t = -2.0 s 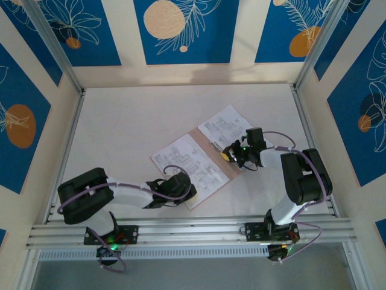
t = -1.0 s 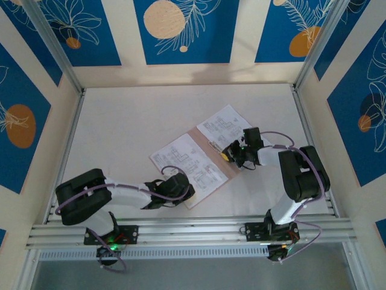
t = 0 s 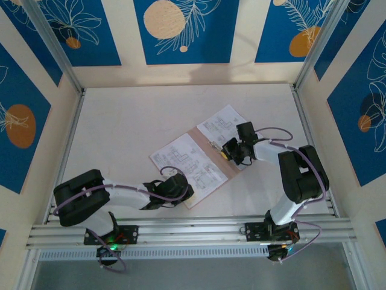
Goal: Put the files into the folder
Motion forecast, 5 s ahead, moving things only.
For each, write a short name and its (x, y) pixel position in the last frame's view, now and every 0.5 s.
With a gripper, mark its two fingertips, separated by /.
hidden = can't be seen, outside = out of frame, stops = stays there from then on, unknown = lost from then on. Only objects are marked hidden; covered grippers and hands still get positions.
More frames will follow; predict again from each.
pink folder with papers: (209, 155) (208, 154) (208, 154) (207, 154) (205, 155) (201, 157) (196, 160) stops
robot's left gripper: (191, 192)/(191, 191) (190, 192)/(191, 191) (190, 192)/(191, 192) (190, 192)/(191, 191) (189, 191)/(189, 191) (165, 187)/(167, 186) (148, 184)/(152, 182) (143, 189)/(152, 184) (134, 190)/(145, 184) (137, 190)/(147, 185) (141, 182)/(149, 178)
robot's right gripper: (224, 153)/(224, 154) (224, 154)/(224, 154) (224, 154)/(224, 155) (223, 155)/(223, 155) (220, 153)/(225, 157) (219, 150)/(223, 153) (202, 174)/(203, 175) (199, 183)/(200, 183) stops

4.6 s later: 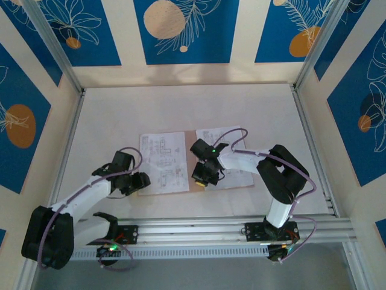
pink folder with papers: (196, 161) (196, 159) (197, 158) (179, 152) (174, 148) (179, 146) (186, 145) (187, 148) stops
robot's left gripper: (139, 188)/(148, 183) (143, 181)/(150, 177) (149, 174)/(149, 174) (133, 165)/(133, 165) (135, 152)/(135, 152) (165, 155)/(169, 156) (190, 156)/(197, 157) (187, 167)/(206, 165) (144, 161)/(165, 155) (117, 169)/(141, 166) (105, 162)/(129, 159)
robot's right gripper: (200, 183)/(200, 183) (201, 183)/(201, 183) (201, 182)/(201, 182) (202, 157)/(209, 161) (225, 164)/(231, 169) (219, 156)/(225, 159) (238, 159)/(244, 163) (241, 154)/(257, 167) (250, 146)/(271, 151) (246, 138)/(266, 139) (244, 133)/(264, 133)

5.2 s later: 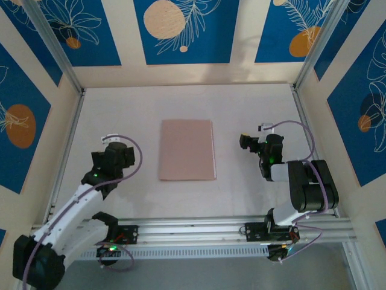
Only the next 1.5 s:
robot's left gripper: (102, 152)/(126, 149) (113, 145)/(134, 146) (110, 139)/(132, 138) (109, 137)/(131, 136)

